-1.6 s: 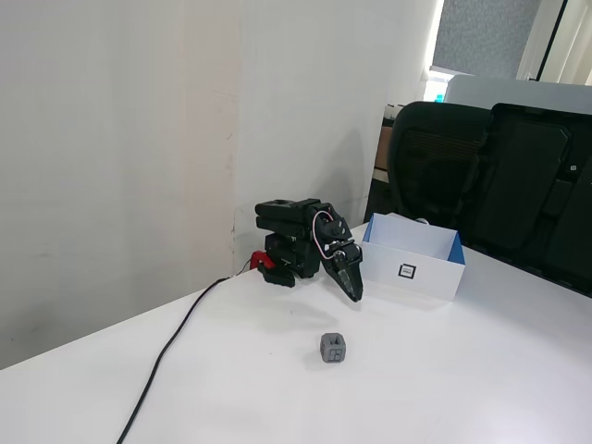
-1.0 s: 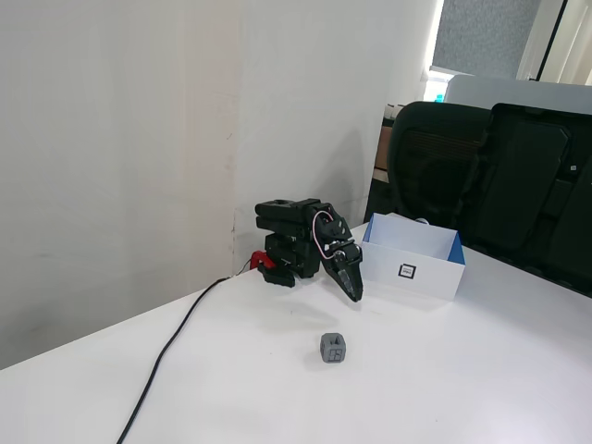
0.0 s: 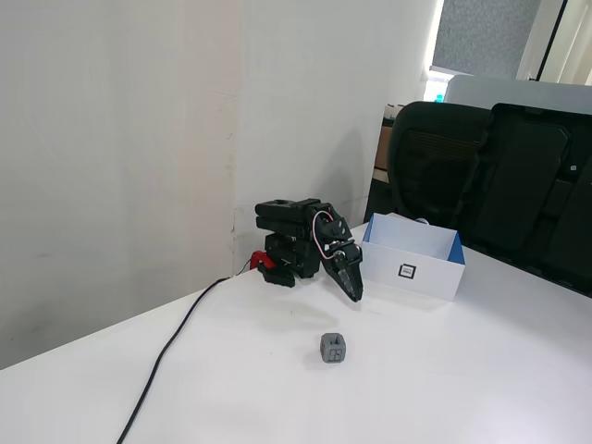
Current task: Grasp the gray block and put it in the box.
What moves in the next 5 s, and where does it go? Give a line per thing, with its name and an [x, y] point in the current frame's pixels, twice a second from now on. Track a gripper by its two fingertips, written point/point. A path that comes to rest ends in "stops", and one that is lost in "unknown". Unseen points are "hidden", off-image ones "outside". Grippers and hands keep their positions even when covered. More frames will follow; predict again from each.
black robot gripper: [355, 302]/[360, 299] [355, 302]/[361, 299] [355, 302]/[363, 300] [341, 305]/[350, 305] [338, 305]/[347, 303] [334, 316]/[343, 317] [337, 310]/[348, 312] [329, 320]/[341, 322] [324, 327]/[339, 330] [328, 327]/[356, 331] [327, 333]/[360, 335]

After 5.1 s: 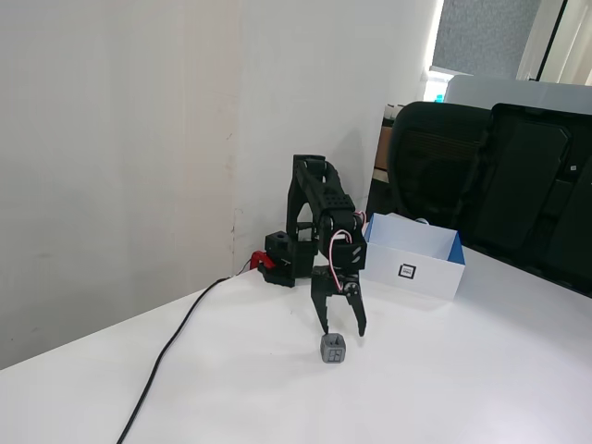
gray block: [333, 348] [334, 348] [334, 348] [335, 348] [330, 349] [328, 349] [361, 318] [403, 279] [433, 243] [418, 223] [410, 217]
black robot gripper: [327, 334]/[361, 336] [323, 335]/[357, 339] [320, 336]/[354, 343] [316, 338]/[351, 346] [317, 341]/[344, 348] [318, 341]/[342, 349] [351, 312]/[375, 316] [392, 275]/[416, 275] [422, 242]/[445, 239] [409, 224]/[427, 220] [399, 219]/[419, 215]

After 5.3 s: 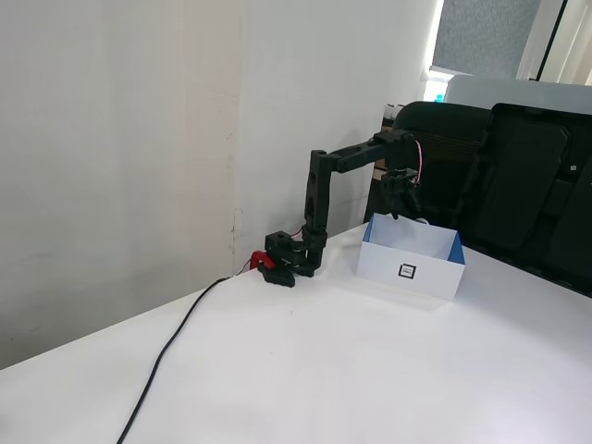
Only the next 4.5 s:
black robot gripper: [396, 219]/[419, 216] [403, 226]/[411, 224] [405, 248]/[413, 248] [390, 274]/[399, 274] [380, 281]/[387, 281] [369, 289]/[375, 288] [357, 300]/[362, 298] [350, 307]/[354, 305] [351, 305]/[356, 303] [353, 303]/[358, 301]

